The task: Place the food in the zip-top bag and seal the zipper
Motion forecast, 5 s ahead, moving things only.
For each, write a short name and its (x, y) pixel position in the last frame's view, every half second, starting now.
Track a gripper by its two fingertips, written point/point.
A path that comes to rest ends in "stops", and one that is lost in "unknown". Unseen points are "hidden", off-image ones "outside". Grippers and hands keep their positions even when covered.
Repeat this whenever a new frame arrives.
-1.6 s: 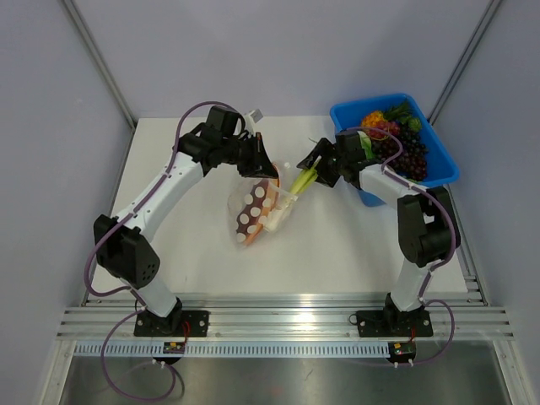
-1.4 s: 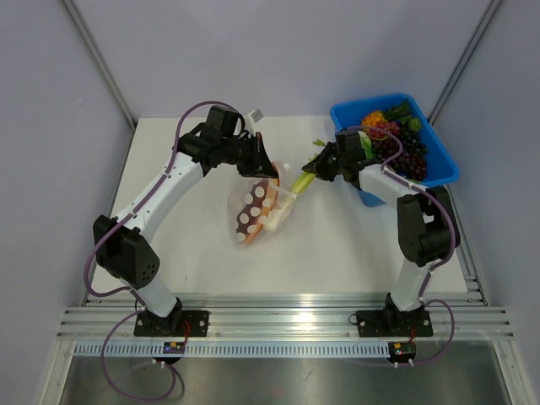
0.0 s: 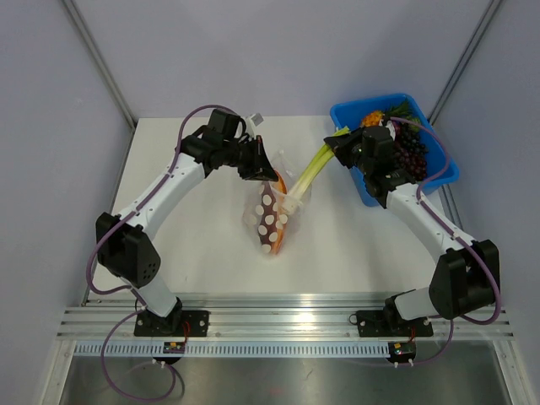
clear zip-top bag with white dots: (276, 206) (277, 207) (278, 208) (270, 216) (264, 223) (268, 228) (263, 232) (273, 237) (274, 240) (286, 228) (296, 209)
green and white celery stalk: (310, 172) (309, 173) (308, 175) (290, 196) (274, 216) (272, 220) (263, 230) (273, 235) (274, 240) (287, 221) (297, 195)
orange and dark red meat slice: (272, 214) (272, 216) (273, 217) (264, 221) (258, 226) (264, 231) (258, 237) (273, 244) (273, 248) (290, 239) (303, 218)
robot's left gripper: (278, 178)/(278, 178) (279, 179)/(279, 179) (280, 180)/(280, 180) (282, 182)/(282, 182) (285, 187)/(285, 187) (285, 189)/(285, 189) (287, 188)/(287, 188) (288, 189)/(288, 189) (289, 193)/(289, 193) (288, 192)/(288, 192) (292, 179)/(292, 179)
robot's right gripper: (328, 140)/(329, 142) (328, 141)/(328, 143) (326, 142)/(326, 144) (309, 168)/(310, 169) (290, 180)/(291, 181) (282, 182)/(284, 182) (276, 192)/(277, 193) (280, 192)/(281, 193) (277, 204)/(278, 205) (279, 214)/(298, 218) (302, 186)/(325, 188)

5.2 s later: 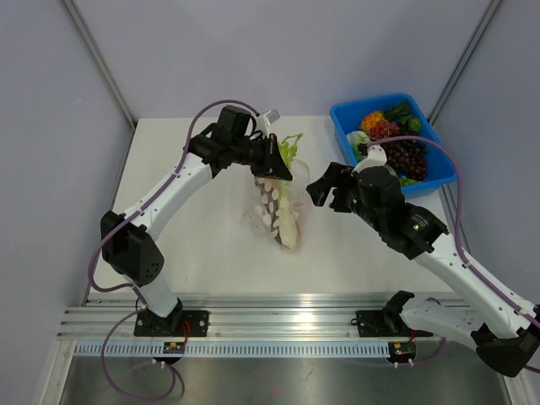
clear zip-top bag with white dots: (280, 205) (290, 203) (282, 202) (290, 192) (290, 199) (297, 198) (299, 206) (299, 205) (296, 203) stops
green and white celery stalk: (288, 194) (298, 196) (293, 190) (300, 181) (288, 187) (292, 186) (291, 190) (292, 192) stops
orange and dark red meat slice: (278, 208) (297, 208) (283, 208) (295, 197) (296, 201) (304, 202) stops
robot's right gripper: (310, 186)/(334, 189) (314, 181)/(338, 187) (311, 180)/(325, 184) (315, 176)/(315, 176) (313, 185)/(313, 185) (315, 185)/(315, 185) (318, 193)/(318, 193) (322, 174)/(330, 176) (310, 159)/(325, 162) (294, 151)/(311, 156) (291, 148)/(300, 151)

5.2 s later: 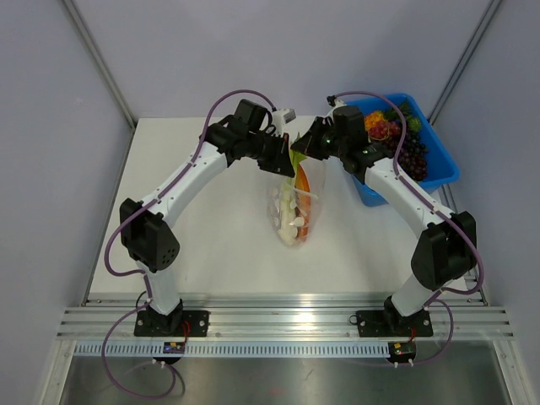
clear zip-top bag with white dots: (296, 201) (292, 208) (284, 214) (284, 217) (299, 208) (290, 201) (297, 199) stops
green and white celery stalk: (289, 195) (286, 203) (283, 219) (283, 221) (293, 209) (286, 199) (293, 197) (288, 196) (292, 194) stops
orange and dark red meat slice: (302, 203) (297, 213) (286, 217) (285, 219) (305, 212) (295, 208) (303, 206) (296, 205) (300, 204) (302, 209) (301, 211)
robot's left gripper: (294, 174)/(294, 174) (294, 176)/(294, 176) (296, 176)/(296, 176) (297, 178)/(297, 178) (296, 179)/(296, 179) (296, 177)/(296, 177) (296, 177)/(296, 177) (295, 176)/(295, 176) (295, 176)/(295, 176) (290, 173)/(296, 176) (303, 147)/(310, 149)
robot's right gripper: (293, 147)/(293, 147) (291, 158)/(291, 158) (287, 182)/(287, 182) (284, 189)/(284, 189) (295, 177)/(302, 178) (311, 159)/(328, 160) (314, 163)/(331, 164) (315, 160)/(329, 161) (322, 160)/(326, 161) (324, 167)/(324, 167) (323, 171)/(323, 171)

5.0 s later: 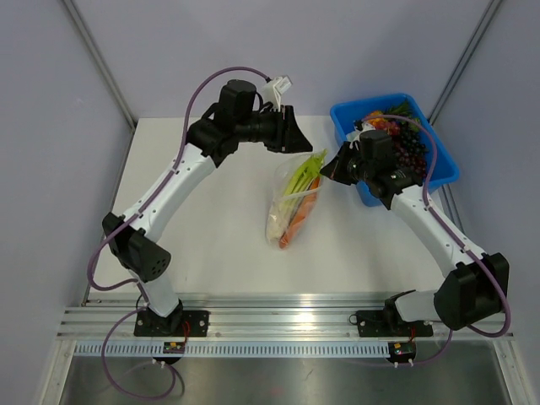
robot's left gripper: (306, 146)/(312, 147) (323, 145)/(332, 145) (323, 148)/(333, 150) (324, 153)/(329, 154) (322, 160)/(322, 160) (315, 182)/(315, 182) (313, 191)/(313, 191) (302, 184)/(310, 187) (281, 174)/(299, 181) (270, 168)/(292, 173) (294, 176)/(294, 176)
robot's right gripper: (323, 171)/(323, 171) (323, 171)/(323, 171) (322, 172)/(322, 172) (322, 172)/(322, 172) (324, 174)/(324, 174) (324, 174)/(324, 174) (324, 173)/(324, 173) (321, 173)/(321, 173) (320, 173)/(320, 173) (320, 173)/(320, 173) (326, 176)/(337, 176)

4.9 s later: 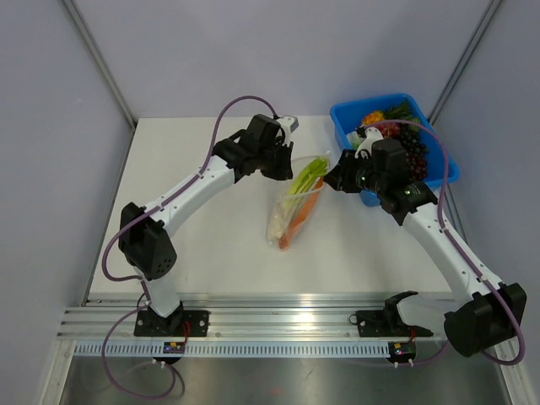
clear zip-top bag with white dots: (296, 199) (303, 197) (302, 199) (300, 201) (295, 210) (294, 222) (290, 231) (298, 197) (300, 212) (296, 202) (281, 206)
green and white celery stalk: (294, 197) (299, 195) (294, 198) (292, 204) (293, 212) (290, 224) (288, 233) (289, 199) (296, 211) (292, 197) (279, 200)
orange and dark red meat slice: (301, 213) (308, 208) (306, 207) (305, 207) (305, 216) (303, 230) (300, 238) (302, 208) (308, 223) (298, 209) (285, 217)
robot's left gripper: (292, 176)/(292, 176) (302, 178)/(302, 178) (305, 178)/(305, 178) (309, 177)/(309, 177) (311, 178)/(311, 178) (307, 187)/(307, 187) (303, 193)/(303, 193) (303, 180)/(303, 180) (300, 184)/(300, 184) (292, 189)/(292, 189) (276, 186)/(276, 186)
robot's right gripper: (325, 178)/(333, 178) (328, 162)/(337, 163) (317, 163)/(329, 167) (311, 159)/(325, 165) (307, 159)/(307, 159) (298, 175)/(298, 175) (296, 189)/(296, 189) (300, 179)/(311, 181) (335, 145)/(353, 149) (340, 150)/(356, 152) (333, 177)/(345, 162)

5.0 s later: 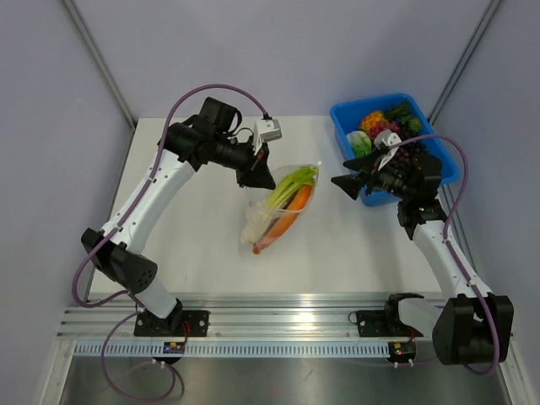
clear zip-top bag with white dots: (279, 206) (274, 205) (274, 198) (273, 203) (300, 209) (309, 209) stops
green and white celery stalk: (278, 201) (275, 202) (276, 193) (276, 202) (312, 192) (316, 193) stops
orange and dark red meat slice: (283, 218) (279, 220) (278, 210) (276, 219) (314, 221) (322, 219) stops
robot's left gripper: (275, 186)/(275, 186) (265, 183)/(265, 183) (267, 183)/(267, 183) (268, 184)/(268, 184) (269, 168)/(272, 188) (293, 159)/(303, 168) (298, 161)/(304, 162) (293, 169)/(300, 170) (293, 168)/(298, 169) (296, 179)/(303, 179) (298, 178)/(303, 178)
robot's right gripper: (332, 178)/(343, 163) (330, 181)/(336, 160) (321, 182)/(322, 160) (316, 183)/(315, 170) (316, 172)/(316, 172) (312, 175)/(312, 175) stops

